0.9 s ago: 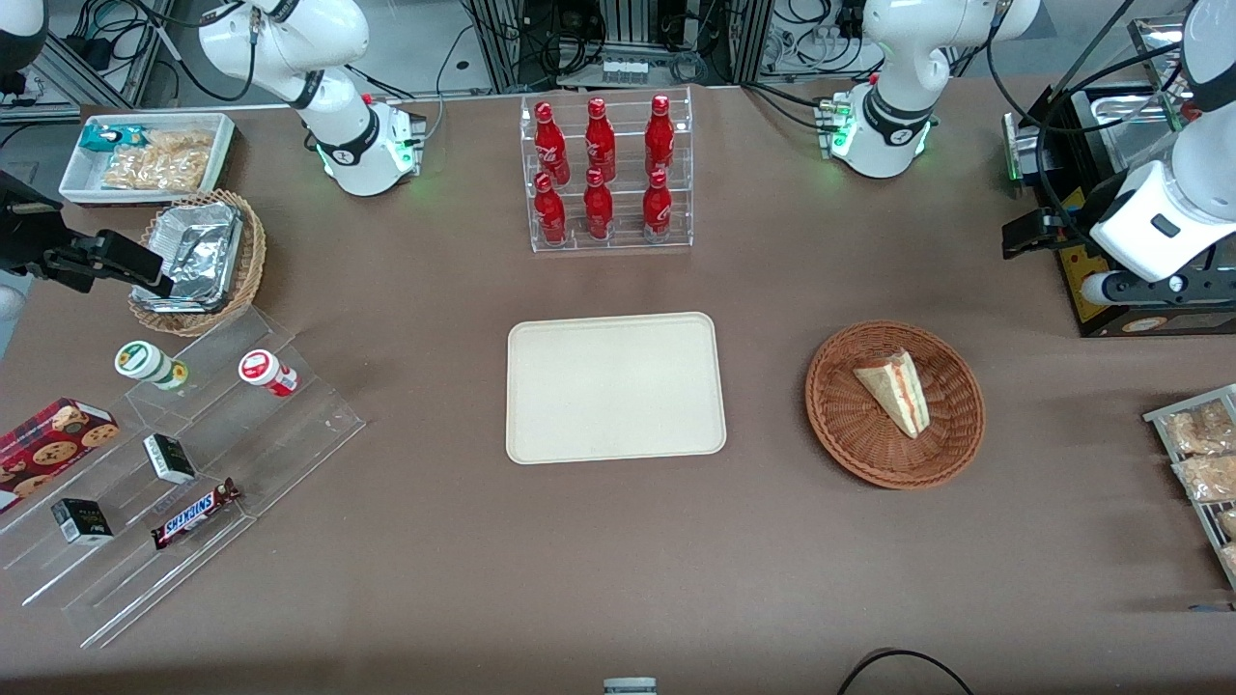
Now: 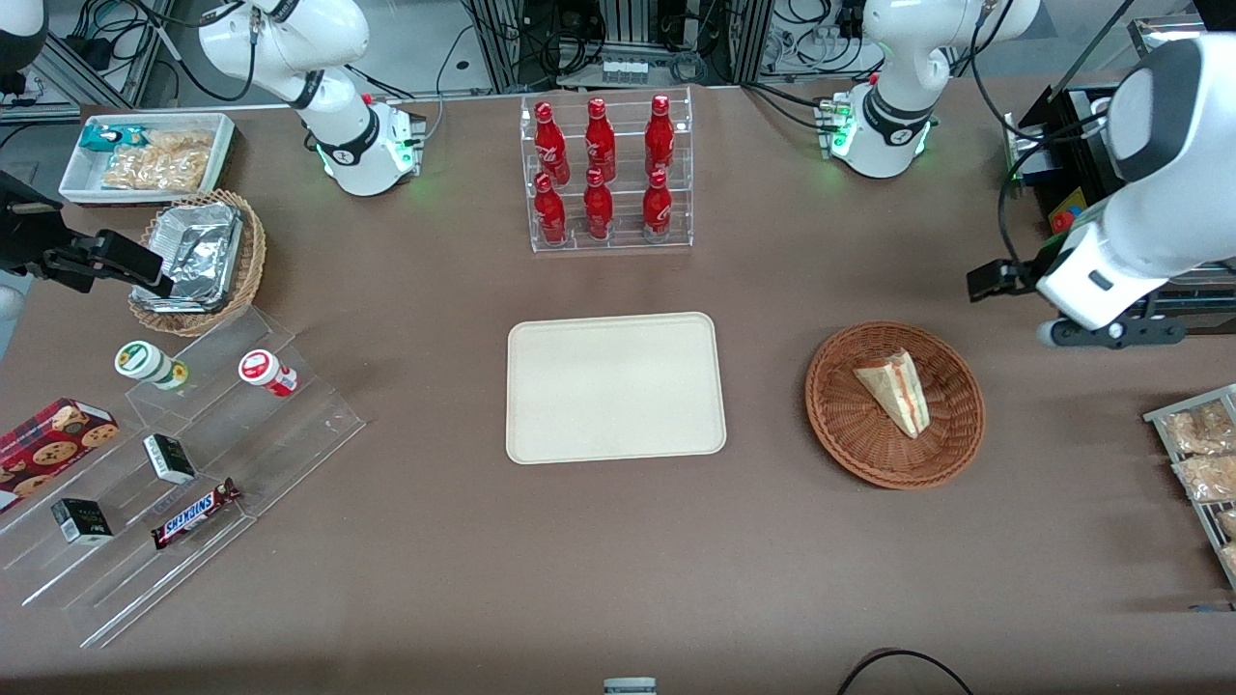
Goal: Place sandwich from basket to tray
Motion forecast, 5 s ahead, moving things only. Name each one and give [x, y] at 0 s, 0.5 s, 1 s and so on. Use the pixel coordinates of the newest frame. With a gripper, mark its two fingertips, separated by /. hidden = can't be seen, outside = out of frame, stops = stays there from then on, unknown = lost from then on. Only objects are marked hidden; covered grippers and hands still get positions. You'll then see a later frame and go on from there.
triangular sandwich: [894, 392] [894, 392] [894, 392] [894, 392] [894, 392] [894, 392] [896, 385] [840, 379] [753, 377] [662, 375] [611, 377]
gripper: [977, 294]/[1047, 291] [930, 331]/[992, 330] [905, 350]/[961, 343] [880, 374]/[923, 345] [878, 383]/[917, 353] [875, 387]/[905, 362] [891, 369]/[900, 363] [835, 349]/[844, 347] [738, 351]/[746, 350] [643, 348]/[651, 347] [603, 354]/[611, 353]

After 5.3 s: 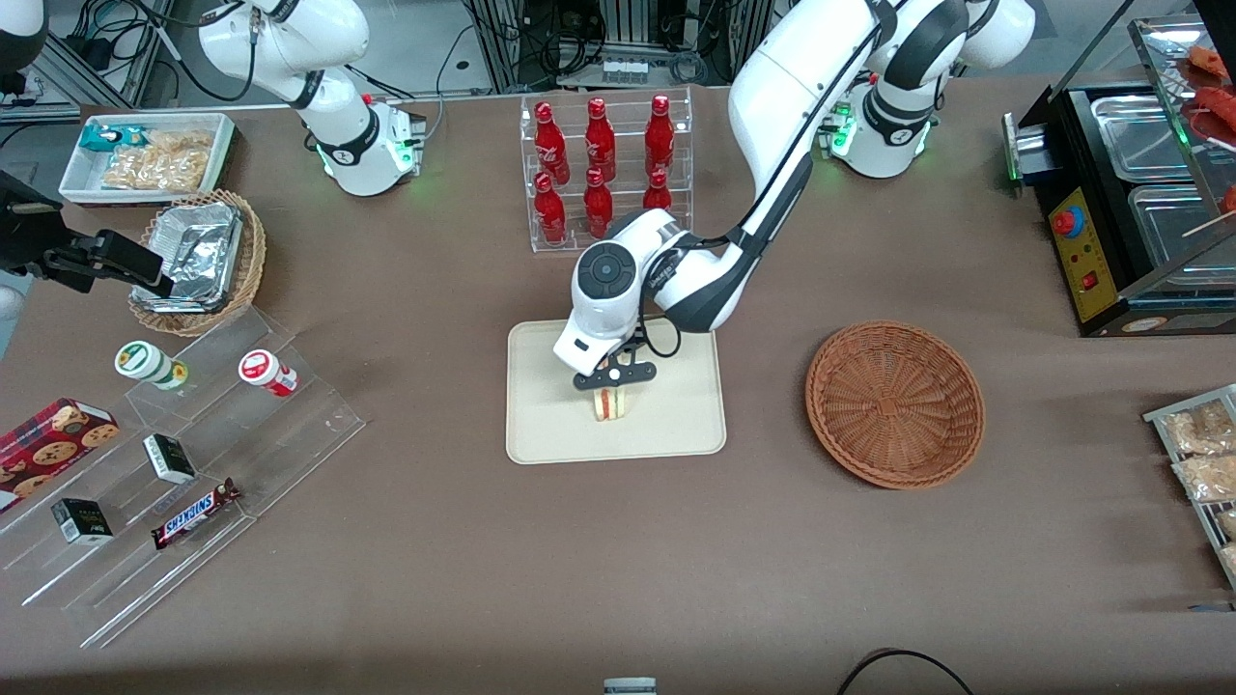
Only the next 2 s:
gripper: [601, 359]/[612, 357] [587, 356]/[636, 348] [669, 363]/[725, 352] [733, 371]/[791, 361] [791, 361]/[852, 349]

